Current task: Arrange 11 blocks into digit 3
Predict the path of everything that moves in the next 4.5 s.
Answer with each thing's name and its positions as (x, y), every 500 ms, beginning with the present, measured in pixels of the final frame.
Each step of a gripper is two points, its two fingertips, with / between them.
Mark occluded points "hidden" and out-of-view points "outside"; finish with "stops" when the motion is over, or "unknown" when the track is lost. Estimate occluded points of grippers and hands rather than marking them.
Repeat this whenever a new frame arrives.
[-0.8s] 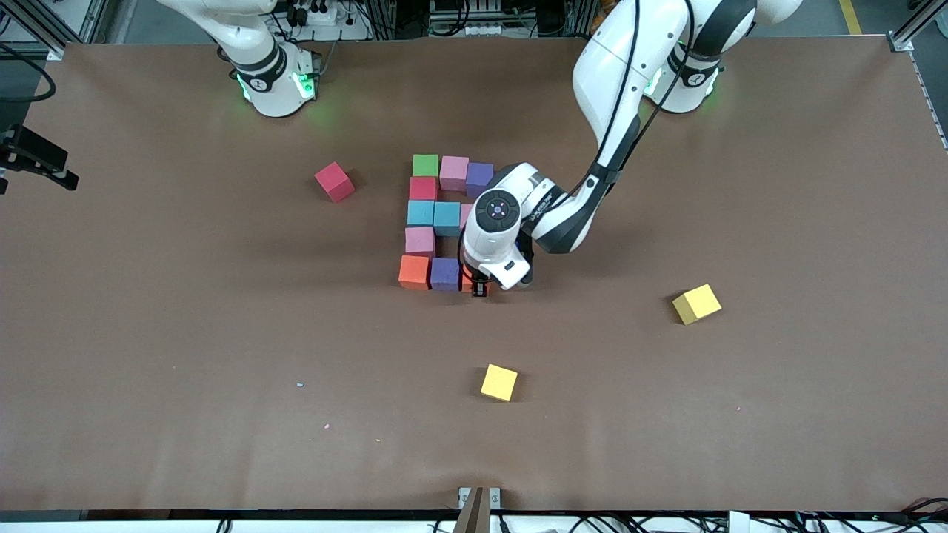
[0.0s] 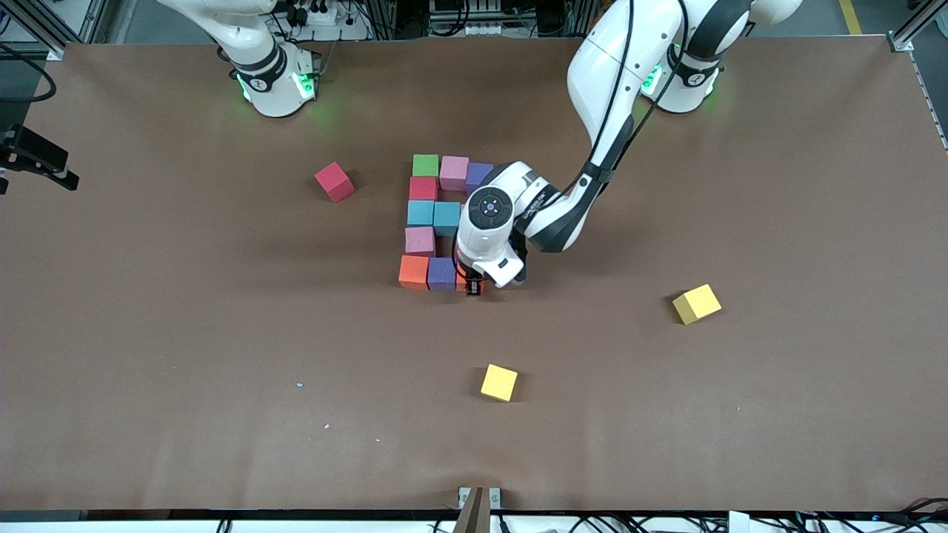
robot's left gripper: (470, 288)/(470, 266) (465, 292)/(466, 256) (463, 288)/(466, 249) (513, 309)/(526, 267) (611, 324)/(635, 282) (692, 306)/(730, 269) (784, 250)/(837, 225) (809, 185)/(870, 172) (798, 161)/(861, 151) (811, 162)/(878, 159)

